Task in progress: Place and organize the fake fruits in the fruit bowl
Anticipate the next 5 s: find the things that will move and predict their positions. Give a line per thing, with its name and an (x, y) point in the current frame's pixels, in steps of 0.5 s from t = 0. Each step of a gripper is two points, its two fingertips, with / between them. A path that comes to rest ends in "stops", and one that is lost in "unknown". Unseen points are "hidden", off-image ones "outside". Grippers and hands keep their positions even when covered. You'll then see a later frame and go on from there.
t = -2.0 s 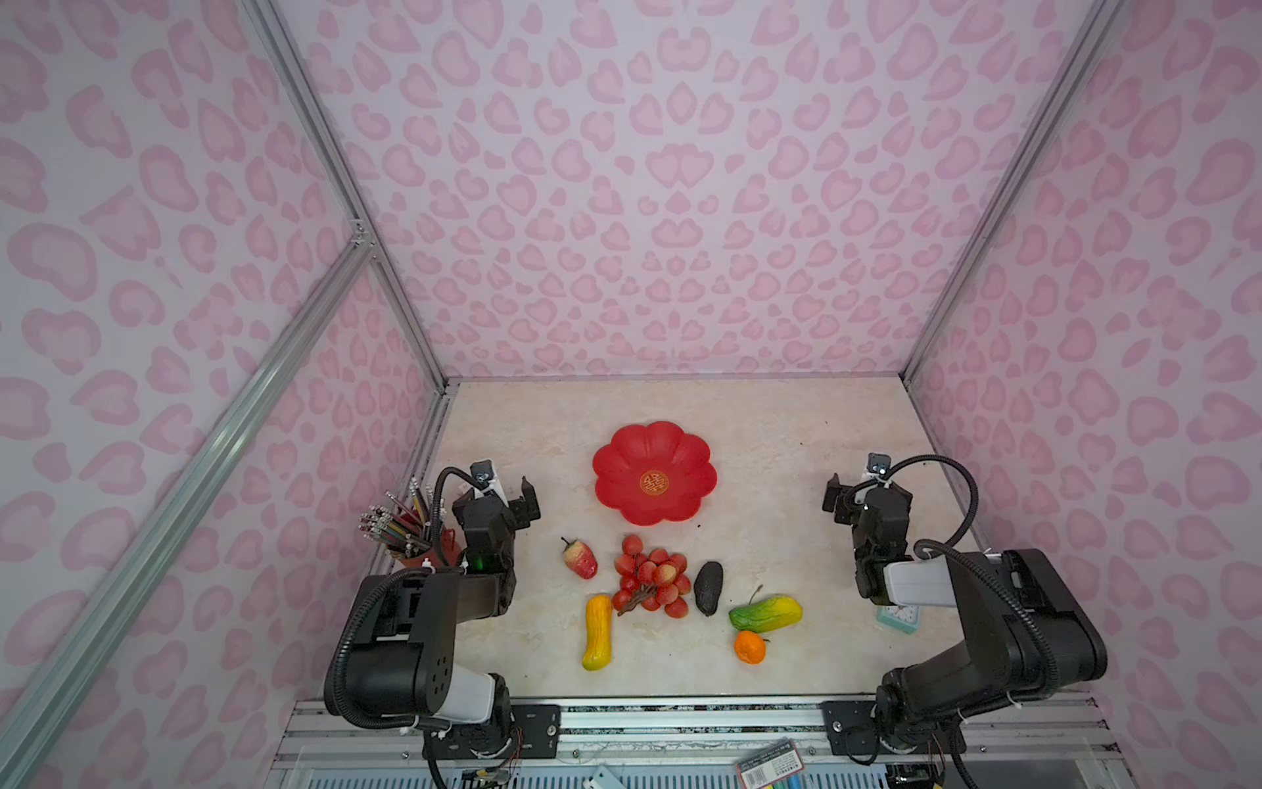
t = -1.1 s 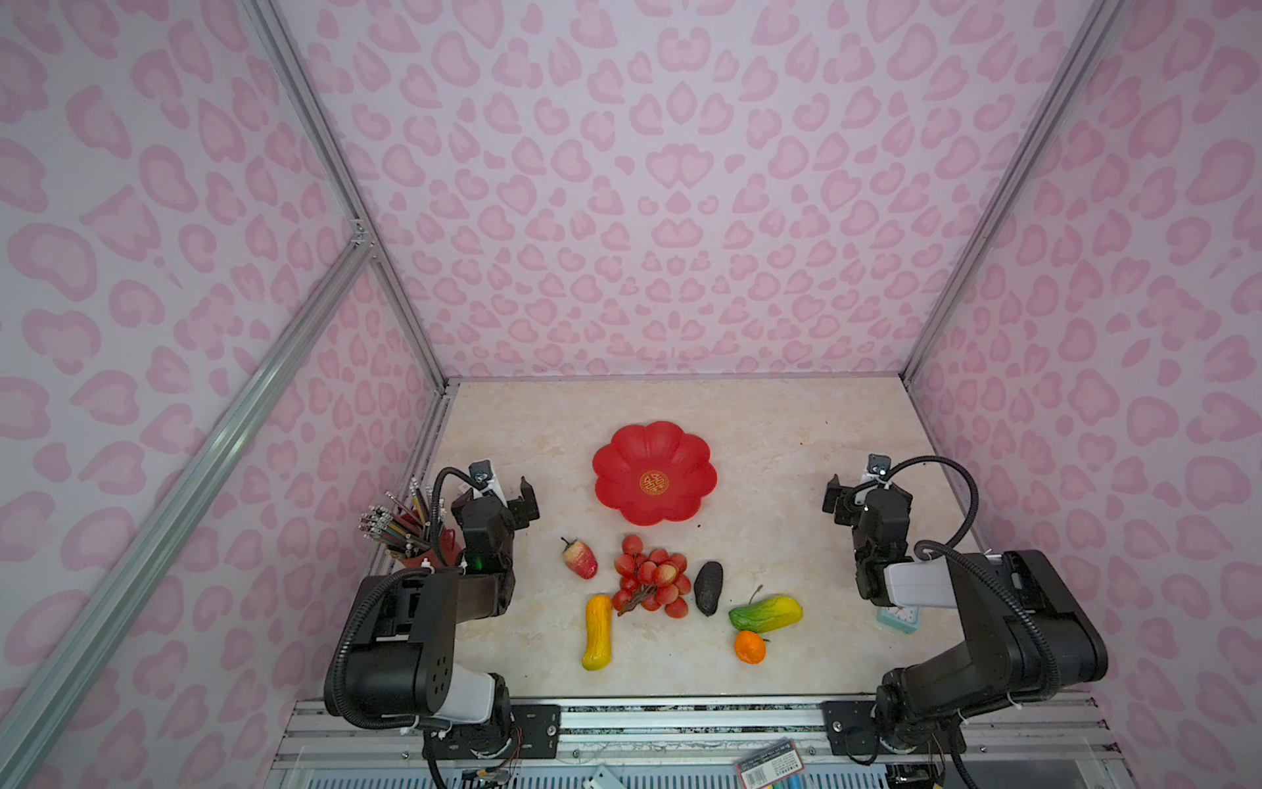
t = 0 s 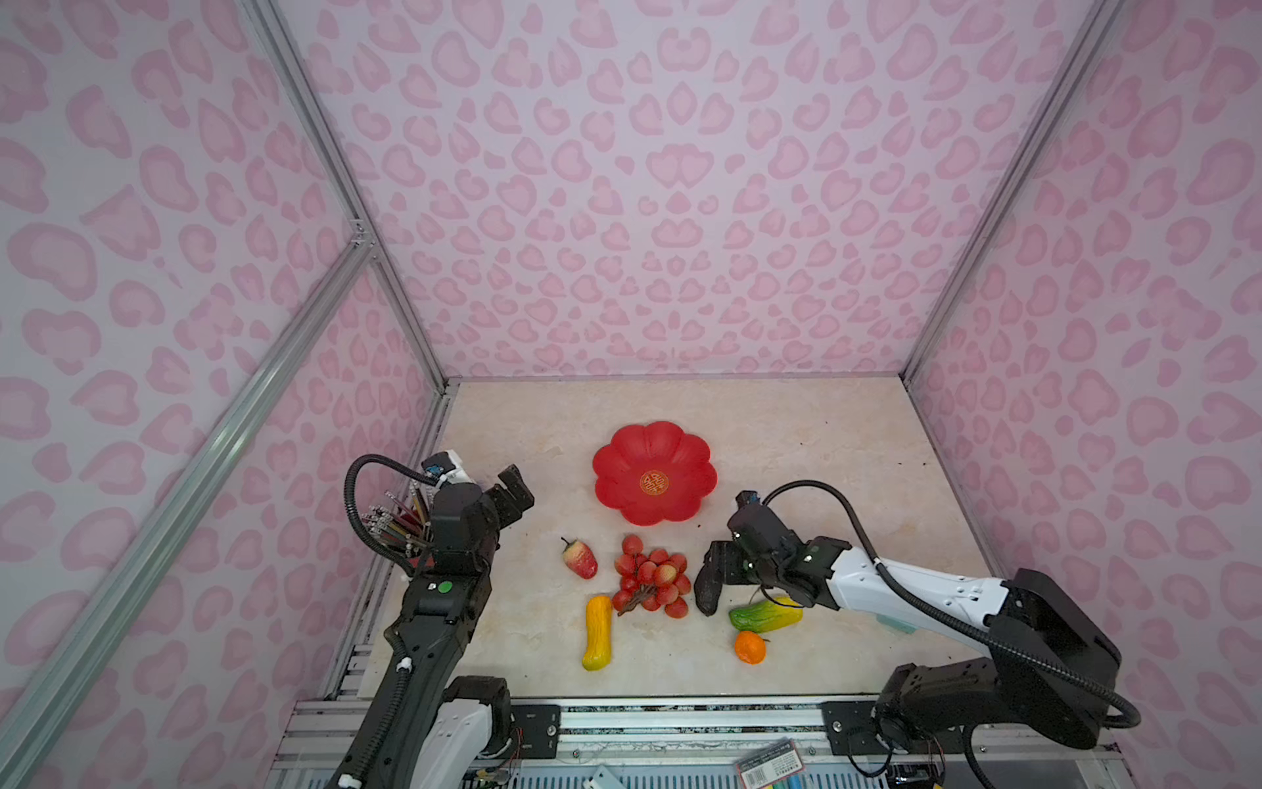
dark avocado: (708, 586) (708, 586) (715, 502) (674, 462) (671, 472) stops
red strawberry: (578, 558) (578, 558) (578, 558) (578, 558) (581, 557) (589, 551) hidden hidden (643, 483) stops
green-yellow cucumber: (765, 613) (765, 613) (765, 613) (765, 613) (765, 613) (765, 613) (765, 613) (765, 613) (761, 613) (747, 613) (734, 619)
robot's left gripper: (469, 493)/(514, 468) (462, 504)/(509, 477) (485, 519)/(529, 495) (521, 547)/(561, 527) (545, 558)/(585, 541) (572, 553)/(593, 544) (599, 475)/(620, 471) (640, 475)/(660, 474) (638, 443)/(672, 439) (579, 451)/(621, 446) (543, 564)/(583, 552)
robot's right gripper: (706, 558)/(741, 559) (698, 572)/(716, 574) (710, 468)/(729, 469) (659, 458)/(676, 456) (652, 447)/(689, 444) (708, 441)/(753, 444) (757, 478)/(803, 488) (777, 560)/(818, 577) (759, 591)/(798, 613) (750, 591)/(780, 611) (728, 569)/(756, 589)

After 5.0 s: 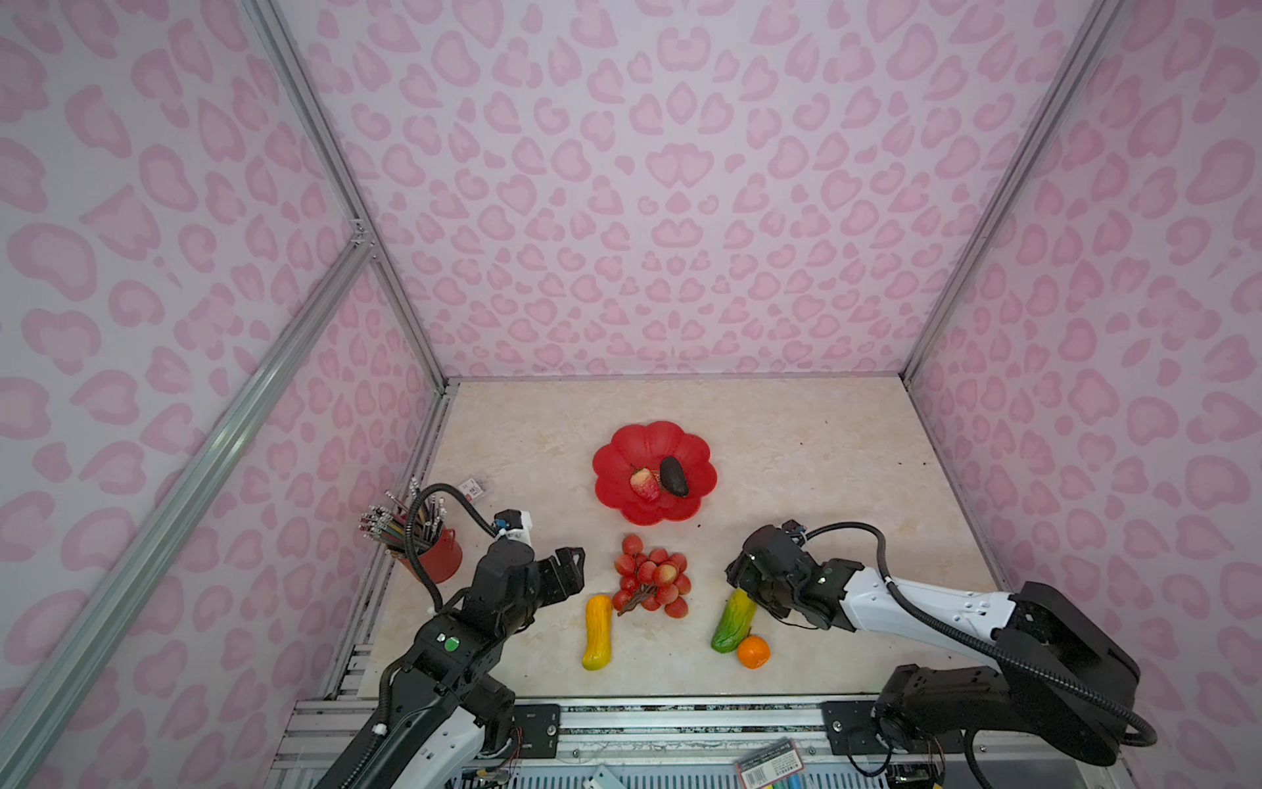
green-yellow cucumber: (734, 619) (734, 621) (721, 607) (710, 528) (695, 466) (684, 469) stops
long yellow squash: (597, 631) (597, 631) (597, 631) (597, 631) (597, 631) (596, 629) (590, 619) (598, 513) (620, 484) stops
robot's left gripper: (543, 564)/(583, 552) (557, 599)/(593, 587) (562, 607)/(598, 595) (566, 611)/(602, 601) (571, 613)/(608, 606) (578, 616)/(614, 609) (586, 613)/(606, 610) (586, 491)/(607, 489) (618, 468)/(637, 466) (618, 457)/(652, 453) (571, 430)/(614, 422)
robot's right gripper: (728, 570)/(756, 589) (730, 590)/(768, 607) (718, 586)/(735, 593) (711, 490)/(726, 495) (684, 435)/(699, 435) (677, 425)/(710, 424) (724, 409)/(762, 417) (745, 483)/(783, 491) (735, 563)/(776, 564) (731, 636)/(772, 633) (729, 640)/(747, 640)

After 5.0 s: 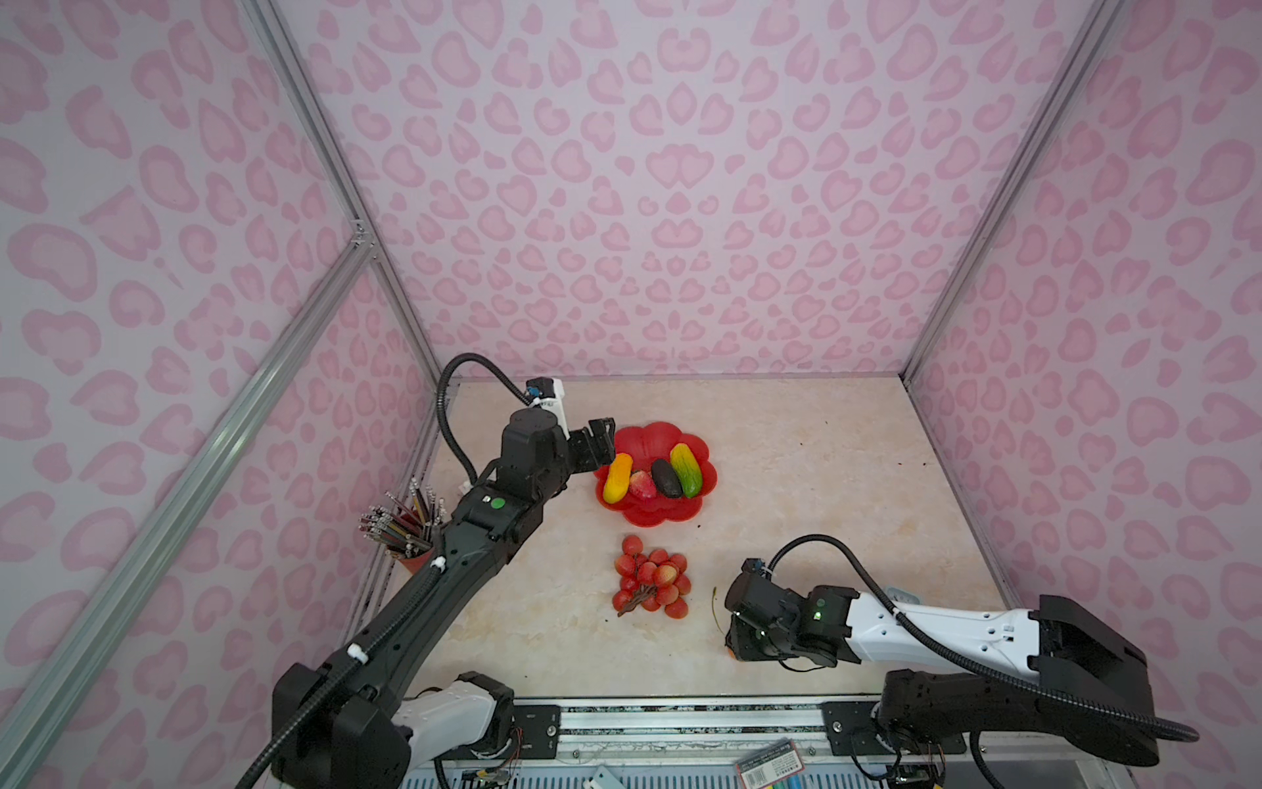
small orange: (743, 645) hidden hidden (665, 503) hidden hidden (665, 503) stops
bunch of red lychees: (651, 578) (651, 578) (651, 578) (651, 578) (655, 552) (661, 519) (650, 456) (655, 448) (646, 450) stops
robot's left gripper: (571, 430)/(614, 422) (560, 535)/(597, 529) (593, 592)/(626, 592) (614, 609)/(643, 614) (633, 615)/(647, 618) (645, 569)/(647, 570) (637, 466)/(640, 466) (646, 468)/(649, 468) (620, 464)/(664, 467) (520, 470)/(575, 470) (471, 504)/(522, 492)
robot's right gripper: (729, 641)/(747, 640) (686, 493)/(704, 493) (649, 488)/(669, 486) (671, 453)/(707, 455) (732, 455)/(776, 464) (759, 452)/(803, 466) (791, 455)/(837, 471) (812, 460)/(859, 480) (820, 457)/(868, 477) (844, 486)/(900, 501) (844, 487)/(897, 497)

